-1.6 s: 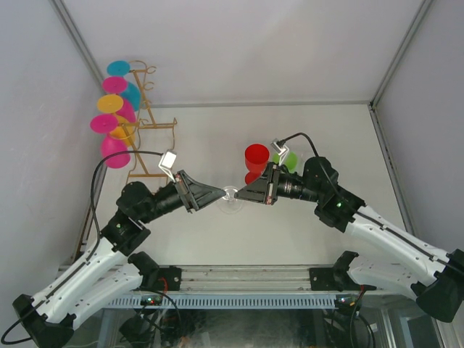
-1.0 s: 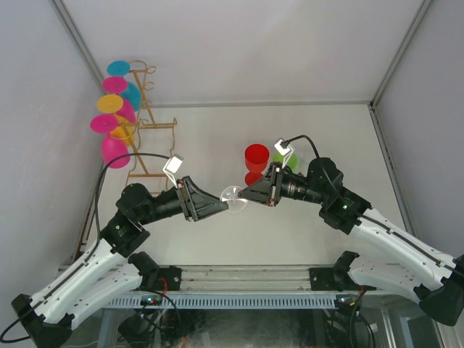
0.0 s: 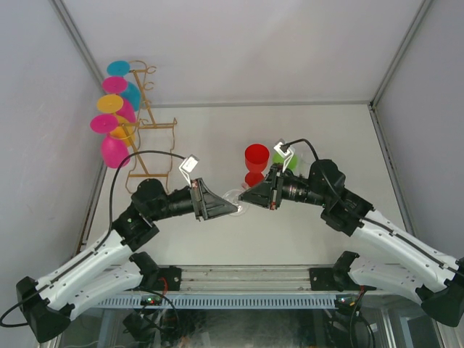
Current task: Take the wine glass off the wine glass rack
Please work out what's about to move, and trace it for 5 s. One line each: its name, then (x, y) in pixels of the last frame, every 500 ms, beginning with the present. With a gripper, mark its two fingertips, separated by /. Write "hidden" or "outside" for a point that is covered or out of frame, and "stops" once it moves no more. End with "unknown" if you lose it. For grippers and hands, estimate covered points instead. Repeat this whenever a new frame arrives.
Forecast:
clear champagne flute: (235, 199) (231, 202) (226, 204) (241, 216) (243, 219) (244, 227) (244, 229) (245, 229) (245, 228) (246, 227) (251, 219)
robot's left gripper: (237, 208)/(237, 208) (227, 224)/(227, 224) (216, 242)/(216, 242) (218, 258)/(218, 258) (217, 261)/(217, 261) (215, 265)/(215, 265) (213, 268)/(213, 268) (213, 268)/(213, 268) (215, 264)/(215, 264) (219, 253)/(215, 265) (216, 232)/(212, 266)
robot's right gripper: (239, 197)/(240, 196) (257, 180)/(263, 174) (275, 168)/(282, 166) (264, 177)/(270, 177) (259, 191)/(261, 191) (257, 203)/(256, 202) (255, 212)/(254, 212) (255, 212)/(254, 211) (258, 208)/(258, 208) (259, 208)/(259, 207) (260, 205)/(260, 204)

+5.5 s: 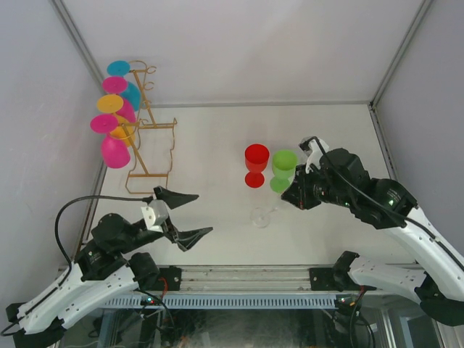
clear champagne flute: (281, 204) (310, 205) (316, 202) (314, 195) stops
robot's left gripper: (200, 197)/(212, 225) (189, 186)/(207, 204) (178, 183)/(199, 196) (178, 184)/(200, 197) (179, 185)/(201, 198) (179, 187)/(201, 200) (175, 191)/(199, 201) (168, 191)/(194, 195) (162, 194)/(188, 191) (162, 191)/(186, 186) (167, 189)/(190, 186)
robot's right gripper: (284, 196)/(285, 195) (318, 197)/(319, 197) (318, 192)/(319, 192) (314, 185)/(315, 185) (317, 181)/(318, 181) (313, 182)/(319, 182) (311, 182)/(320, 181) (307, 176)/(321, 175) (313, 170)/(332, 169) (315, 173)/(334, 172) (316, 178)/(335, 177)

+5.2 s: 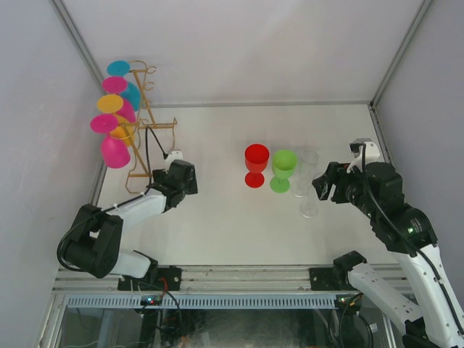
pink wine glass: (112, 142) (115, 141) (134, 140) (148, 138) stops
gold wire glass rack: (148, 132) (150, 131) (159, 129) (166, 126) stops
robot's left gripper: (165, 188)/(188, 184) (169, 187)/(191, 185) (186, 184)/(207, 186) (201, 176)/(223, 180) (207, 174)/(229, 180) (193, 159)/(218, 168) (118, 147)/(145, 141) (120, 140)/(137, 125) (126, 129)/(135, 119) (128, 121)/(133, 114) (133, 122)/(136, 117)
robot's right gripper: (315, 180)/(334, 179) (313, 184)/(331, 183) (314, 185)/(332, 184) (316, 186)/(334, 185) (316, 186)/(335, 185) (315, 186)/(333, 185) (306, 182)/(325, 182) (295, 184)/(311, 181) (294, 185)/(308, 180) stops

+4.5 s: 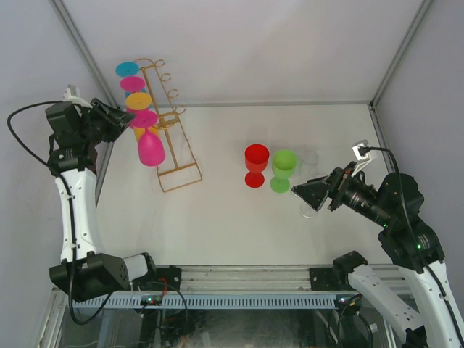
pink wine glass: (149, 139) (149, 138) (149, 138) (148, 138) (148, 139) (144, 140) (142, 139) (141, 138) (138, 138) (131, 142) (122, 163)
robot's left gripper: (129, 121)/(134, 115) (134, 121)/(136, 117) (136, 118)/(137, 118) (137, 118)/(137, 118) (137, 118)/(137, 118) (136, 119)/(136, 119) (136, 119)/(136, 119) (133, 116)/(133, 116) (127, 117)/(127, 117) (123, 117)/(123, 117) (113, 138)/(113, 138)

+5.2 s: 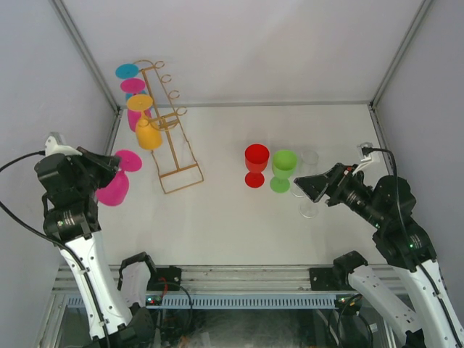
pink wine glass: (117, 181) (163, 200) (216, 204) (239, 199) (242, 199) (243, 200) (249, 194) (252, 191) (248, 189) (243, 186) (236, 197)
robot's left gripper: (118, 157)/(118, 157) (172, 186)/(172, 186) (225, 197)/(225, 197) (239, 194)/(239, 194) (241, 195)/(241, 195) (240, 195)/(240, 195) (239, 195)/(242, 199) (243, 199)/(244, 201) (249, 205)/(249, 205) (244, 208)/(244, 208) (221, 231)/(221, 231)
robot's right gripper: (297, 178)/(310, 178) (290, 174)/(302, 174) (281, 182)/(290, 181) (260, 201)/(265, 199) (254, 202)/(256, 200) (253, 202)/(253, 202) (257, 195)/(257, 195) (261, 192)/(261, 192) (261, 192)/(261, 192) (261, 194)/(262, 191) (277, 181)/(284, 175)

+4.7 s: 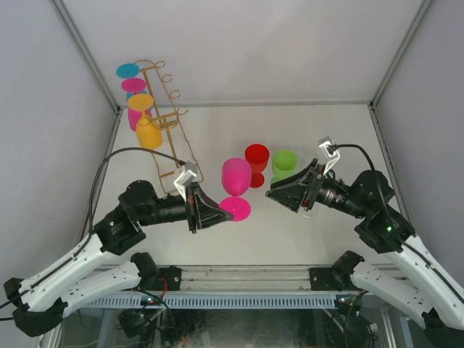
pink wine glass: (236, 188) (236, 206) (235, 220) (240, 221) (241, 225) (240, 226) (239, 226) (241, 226) (242, 224) (250, 209) (271, 206)
robot's left gripper: (233, 215)/(233, 215) (217, 245)/(217, 245) (215, 258)/(215, 258) (220, 257)/(220, 257) (218, 258)/(218, 258) (216, 259)/(216, 259) (216, 259)/(216, 259) (217, 258)/(217, 258) (218, 252)/(217, 255) (213, 223)/(215, 249) (193, 192)/(212, 214)
robot's right gripper: (267, 192)/(271, 185) (283, 173)/(288, 170) (267, 185)/(269, 184) (254, 198)/(255, 197) (255, 206)/(254, 205) (251, 209)/(251, 208) (250, 211)/(249, 211) (250, 212)/(250, 212) (251, 211)/(251, 211) (254, 202)/(254, 202) (269, 201)/(270, 201)

